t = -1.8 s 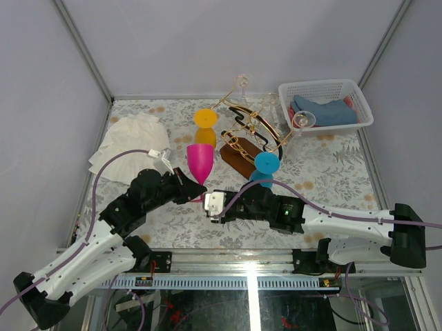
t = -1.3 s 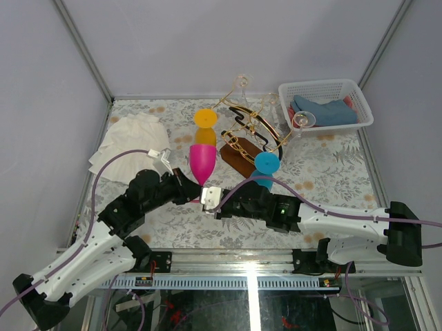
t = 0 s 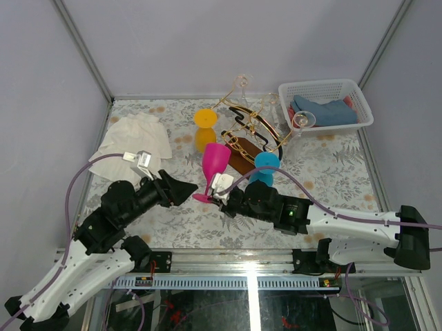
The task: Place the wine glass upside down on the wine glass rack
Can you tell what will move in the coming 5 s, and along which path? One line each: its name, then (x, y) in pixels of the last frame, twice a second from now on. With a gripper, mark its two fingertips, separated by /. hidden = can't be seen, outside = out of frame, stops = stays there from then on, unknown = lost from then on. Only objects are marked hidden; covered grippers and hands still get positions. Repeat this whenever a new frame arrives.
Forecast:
pink wine glass: (214, 165) (211, 165) (202, 165) (197, 167) (193, 170) (192, 172) (192, 173) (193, 174) (193, 177) (201, 182) (208, 189)
robot's left gripper: (187, 186)/(198, 187) (180, 186)/(190, 192) (190, 185)/(193, 189) (195, 184)/(195, 184) (195, 178)/(195, 178) (194, 175)/(194, 175) (194, 173)/(194, 173) (194, 174)/(194, 173) (195, 175)/(197, 173) (185, 176)/(196, 174) (180, 170)/(198, 177)
robot's right gripper: (208, 198)/(208, 198) (203, 187)/(203, 187) (197, 184)/(197, 184) (196, 186)/(199, 182) (214, 188)/(223, 174) (213, 188)/(218, 173) (201, 188)/(201, 178) (196, 175)/(196, 172) (197, 171)/(197, 171) (212, 165)/(212, 165) (223, 171)/(223, 171)

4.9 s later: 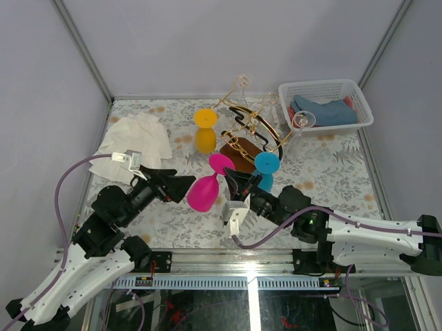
pink wine glass: (208, 187) (207, 199) (209, 200) (209, 202) (208, 203) (209, 199) (208, 202) (207, 200) (207, 198) (208, 196) (208, 194)
robot's left gripper: (179, 171)/(196, 177) (192, 169)/(207, 181) (180, 165)/(202, 170) (170, 175)/(196, 177) (178, 174)/(200, 181) (192, 169)/(210, 181) (207, 173)/(219, 187) (216, 174)/(222, 182) (221, 177)/(221, 178) stops
robot's right gripper: (223, 169)/(223, 169) (222, 176)/(222, 176) (224, 177)/(224, 177) (224, 179)/(224, 179) (223, 180)/(223, 180) (226, 171)/(226, 171) (224, 174)/(224, 174) (224, 172)/(224, 172) (225, 170)/(225, 170) (228, 170)/(230, 165) (239, 179)/(246, 161)

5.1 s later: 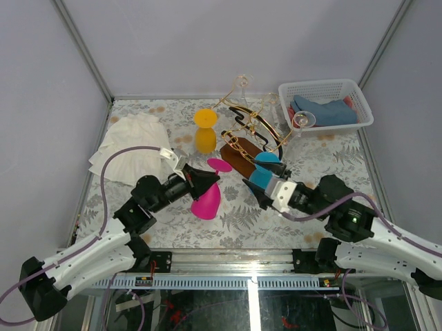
pink wine glass: (209, 194) (216, 180) (224, 173) (232, 168) (236, 166) (239, 164) (237, 157) (231, 152) (225, 153) (220, 155) (224, 158)
robot's left gripper: (219, 175)/(220, 175) (225, 163)/(225, 164) (228, 156)/(229, 156) (237, 154)/(237, 154) (242, 150)/(243, 151) (242, 150)/(243, 150) (240, 141)/(240, 141) (234, 137)/(235, 137) (227, 134)/(227, 134) (221, 140)/(221, 140) (228, 145)/(229, 146)
robot's right gripper: (242, 179)/(251, 160) (263, 177)/(276, 157) (274, 181)/(290, 160) (279, 185)/(302, 159) (278, 186)/(300, 161) stops

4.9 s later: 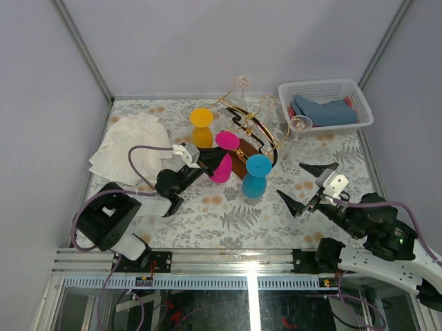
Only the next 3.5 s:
robot's left gripper: (227, 145)/(227, 146) (230, 143)/(234, 146) (213, 146)/(226, 156) (185, 151)/(204, 158) (168, 153)/(189, 150) (156, 164)/(180, 161) (148, 169)/(172, 166) (143, 173)/(166, 169)
robot's right gripper: (277, 189)/(298, 164) (277, 190)/(298, 165) (278, 189)/(300, 164) (270, 188)/(292, 166) (248, 179)/(269, 158) (276, 153)/(299, 138) (329, 174)/(357, 165) (321, 182)/(347, 180)

